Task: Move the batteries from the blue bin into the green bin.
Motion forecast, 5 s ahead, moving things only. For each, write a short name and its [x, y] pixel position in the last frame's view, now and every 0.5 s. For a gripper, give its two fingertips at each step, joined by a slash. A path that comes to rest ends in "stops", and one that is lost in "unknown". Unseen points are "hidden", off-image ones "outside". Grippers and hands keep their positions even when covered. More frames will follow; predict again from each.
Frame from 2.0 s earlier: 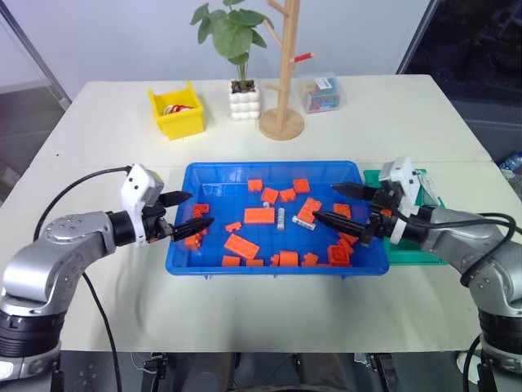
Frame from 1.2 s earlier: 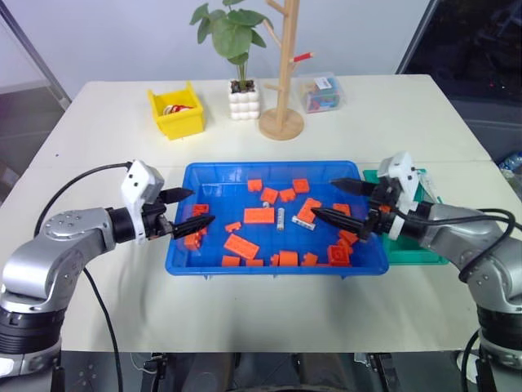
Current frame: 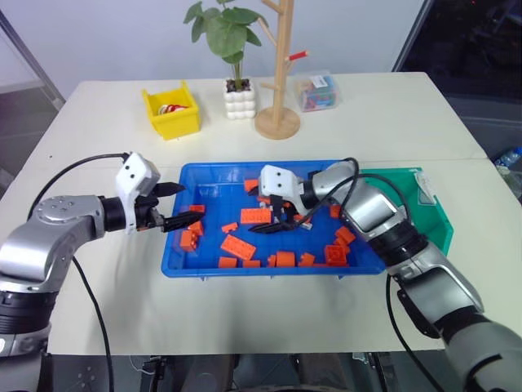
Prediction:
long orange block: [255, 216] [255, 217] [249, 221] [243, 214] [235, 220] [230, 251] stops
left gripper: [185, 188]/[206, 214] [189, 188]/[209, 215] [189, 186]/[210, 212] [189, 186]/[210, 212] [188, 189]/[208, 215] [188, 194]/[206, 220] [194, 194]/[209, 226] [198, 194]/[212, 227] [200, 192]/[215, 225] stops
right gripper: [247, 193]/[249, 229] [252, 203]/[252, 232] [252, 208]/[251, 231] [249, 203]/[247, 221] [241, 201]/[240, 226] [235, 216]/[236, 255] [261, 203]/[259, 238] [269, 198]/[265, 231] [268, 199]/[263, 225] stops

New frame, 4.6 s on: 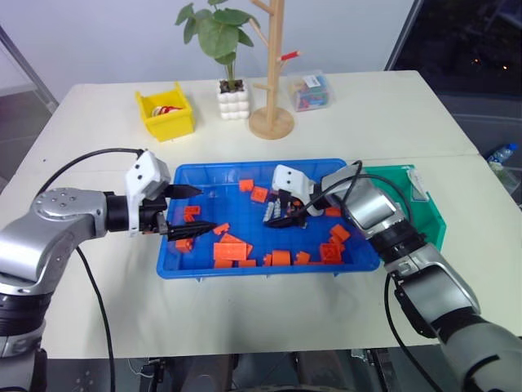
grey battery: [268, 212] [268, 213] [268, 214] [264, 213] [262, 213] [260, 211] [264, 200] [301, 162] [378, 179] [381, 193] [383, 207]
left gripper: [203, 192]/[218, 225] [203, 191]/[219, 223] [204, 192]/[221, 223] [207, 191]/[224, 222] [211, 192]/[228, 222] [211, 192]/[228, 222] [211, 187]/[229, 216] [223, 163]/[239, 191] [277, 159]/[287, 188] [265, 159]/[274, 187] [252, 158]/[262, 187]
right gripper: [269, 198]/[263, 224] [268, 198]/[263, 225] [266, 199]/[261, 225] [262, 196]/[258, 228] [259, 202]/[258, 234] [261, 203]/[259, 221] [267, 194]/[264, 204] [305, 157]/[301, 167] [384, 177]/[378, 187] [365, 159]/[348, 176] [346, 141]/[318, 166]

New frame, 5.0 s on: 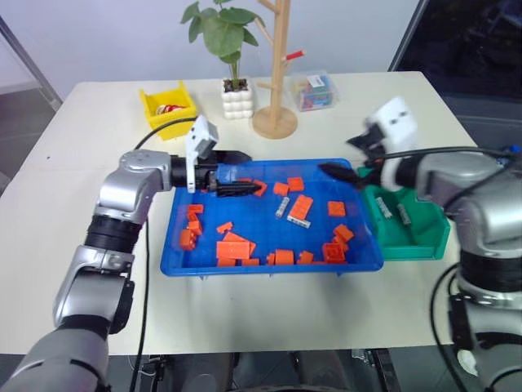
grey battery: [282, 207] [283, 207] [281, 207] [281, 207] [298, 186] [357, 167] [398, 199] [396, 209] [394, 218] [390, 229] [387, 232]
left gripper: [252, 158]/[262, 187] [234, 170]/[246, 200] [226, 180]/[238, 212] [227, 182]/[240, 214] [235, 178]/[247, 211] [269, 162]/[277, 194] [276, 159]/[281, 191] [262, 159]/[269, 192] [247, 160]/[257, 193] [237, 160]/[249, 193] [236, 160]/[249, 192]
right gripper: [346, 141]/[318, 166] [301, 178]/[283, 203] [287, 195]/[273, 220] [285, 196]/[274, 216] [304, 176]/[290, 195] [367, 158]/[346, 176] [403, 189]/[380, 205] [371, 184]/[355, 210] [338, 179]/[330, 215] [317, 179]/[313, 217] [301, 188]/[302, 226]

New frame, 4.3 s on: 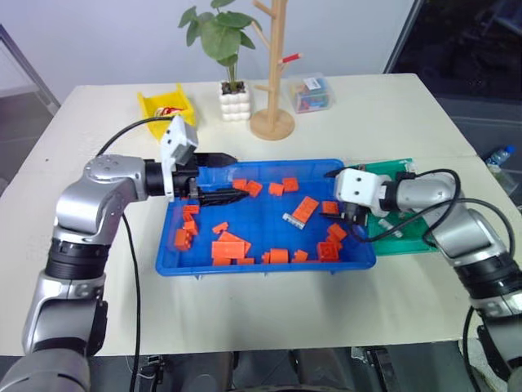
grey battery: [391, 228] [388, 230] [385, 233] stops
grey battery: [294, 221] [293, 221] [293, 221] [293, 221] [292, 223] [290, 229] [289, 228] [288, 226] [287, 225] [295, 211] [334, 154]
left gripper: [238, 160]/[250, 194] [236, 160]/[249, 192] [235, 159]/[249, 191] [232, 160]/[248, 189] [231, 159]/[248, 188] [229, 156]/[247, 184] [227, 157]/[245, 186] [225, 165]/[240, 195] [220, 176]/[233, 209] [221, 184]/[231, 216] [247, 144]/[259, 171]
right gripper: [323, 176]/[318, 214] [308, 185]/[306, 223] [292, 194]/[295, 231] [279, 204]/[285, 241] [284, 204]/[287, 232] [286, 219]/[285, 227] [282, 217]/[282, 226] [283, 218]/[283, 228] [284, 219]/[284, 229] [293, 205]/[292, 216] [335, 149]/[331, 159]

